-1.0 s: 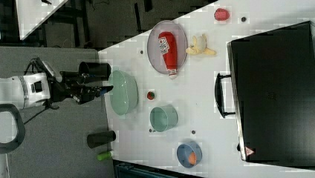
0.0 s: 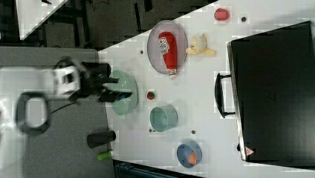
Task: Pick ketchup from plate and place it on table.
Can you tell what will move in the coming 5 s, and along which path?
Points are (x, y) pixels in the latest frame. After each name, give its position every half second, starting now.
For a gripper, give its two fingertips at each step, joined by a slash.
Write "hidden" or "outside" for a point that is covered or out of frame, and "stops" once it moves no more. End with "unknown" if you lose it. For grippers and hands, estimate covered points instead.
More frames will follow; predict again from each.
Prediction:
red ketchup bottle: (168, 53) (168, 53) (168, 53) (168, 53) (169, 52) (170, 52) (170, 48) (152, 56) (151, 69) (161, 86) (174, 105)
black robot gripper: (131, 94)/(119, 81) (156, 85)/(146, 80) (168, 74)/(158, 72) (174, 62)/(163, 60) (178, 53)/(168, 51) (180, 51)/(170, 50) (180, 49)/(169, 48) (162, 57)/(152, 55) (162, 71)/(152, 69) (173, 89)/(162, 87) (185, 108)/(174, 106)

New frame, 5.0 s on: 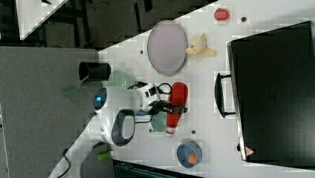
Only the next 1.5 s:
red ketchup bottle: (176, 107) (188, 108) (191, 109) (194, 110)
black robot gripper: (187, 110)/(176, 108) (195, 113)/(185, 110) (172, 102)/(159, 94) (151, 92)/(136, 80)

